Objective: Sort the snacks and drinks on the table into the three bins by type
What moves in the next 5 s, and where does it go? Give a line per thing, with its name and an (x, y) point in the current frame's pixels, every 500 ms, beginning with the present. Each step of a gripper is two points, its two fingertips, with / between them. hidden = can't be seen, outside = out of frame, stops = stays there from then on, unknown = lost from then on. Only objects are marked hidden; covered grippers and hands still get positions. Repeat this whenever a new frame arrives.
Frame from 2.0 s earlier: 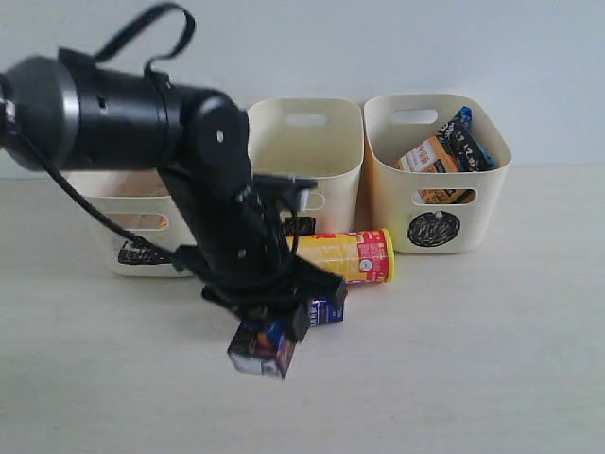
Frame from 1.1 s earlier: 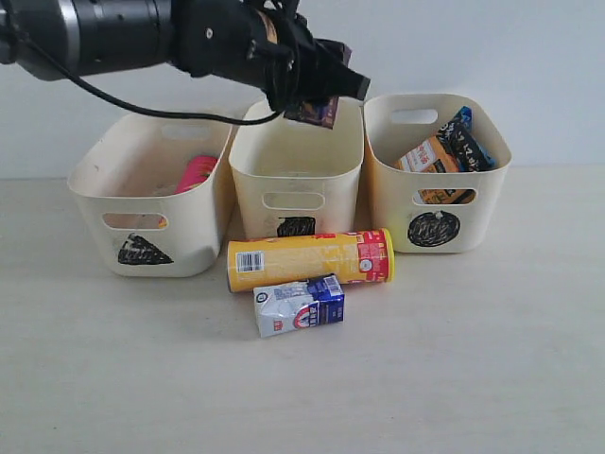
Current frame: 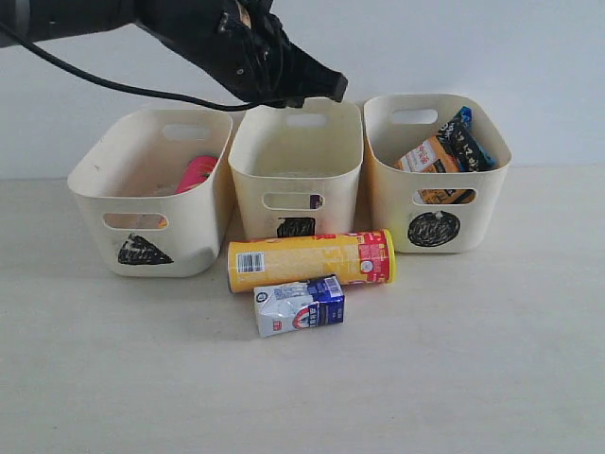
blue and white milk carton: (299, 305) (299, 305) (299, 305) (299, 305) (299, 305) (300, 310) (301, 315) (308, 285) (330, 131) (312, 55) (307, 93)
yellow chips can: (310, 260) (310, 260) (310, 260) (310, 260) (310, 260) (310, 265) (311, 271) (311, 277) (311, 285) stops
robot's left gripper: (300, 100)/(304, 101) (303, 173)/(307, 174) (277, 274)/(278, 278) (289, 270)/(306, 328) (301, 274)/(321, 337) (302, 283)/(321, 346) (305, 302)/(316, 337) (308, 296)/(320, 330) (322, 94)/(353, 119) (292, 47)/(328, 63) (297, 84)/(330, 92)

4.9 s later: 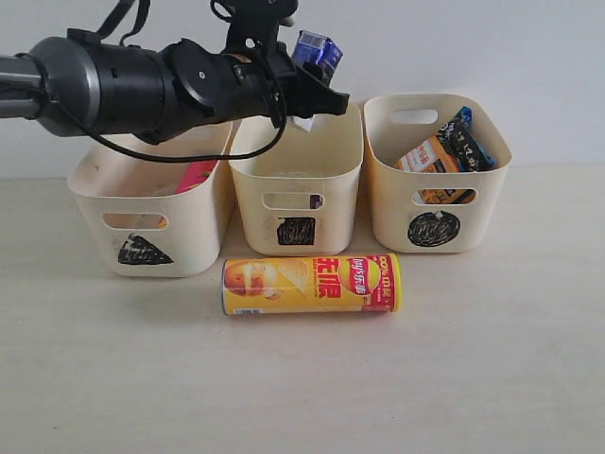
blue and white milk carton: (310, 80) (296, 143) (285, 193) (285, 193) (285, 193) (285, 193) (285, 193) hidden hidden (285, 193) hidden
yellow chips can: (311, 285) (311, 280) (311, 277) (311, 275) (311, 274) (311, 273) (311, 275) (311, 276) (310, 277) (308, 279) (300, 277)
robot's left gripper: (296, 75)/(330, 85) (291, 104)/(343, 116) (315, 84)/(323, 86) (331, 72)/(335, 72) (307, 87)/(310, 89) (286, 202)/(287, 206) (273, 229)/(265, 273) (324, 228)/(315, 304) (329, 247)/(322, 319) (322, 256)/(316, 311) (305, 250)/(308, 305)

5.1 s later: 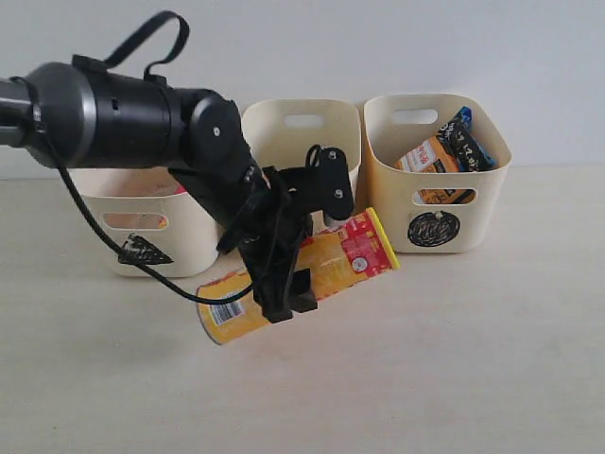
yellow chips can: (298, 276) (315, 215) (219, 67) (151, 53) (140, 90) (140, 120) (119, 78) (108, 105) (102, 153) stops
robot's left gripper: (306, 251)/(312, 306) (305, 191)/(328, 245) (185, 30)/(239, 54) outside/(137, 4) (113, 83)/(163, 95) (111, 94)/(173, 109) (86, 18)/(140, 29) (84, 33)/(154, 49) outside outside outside

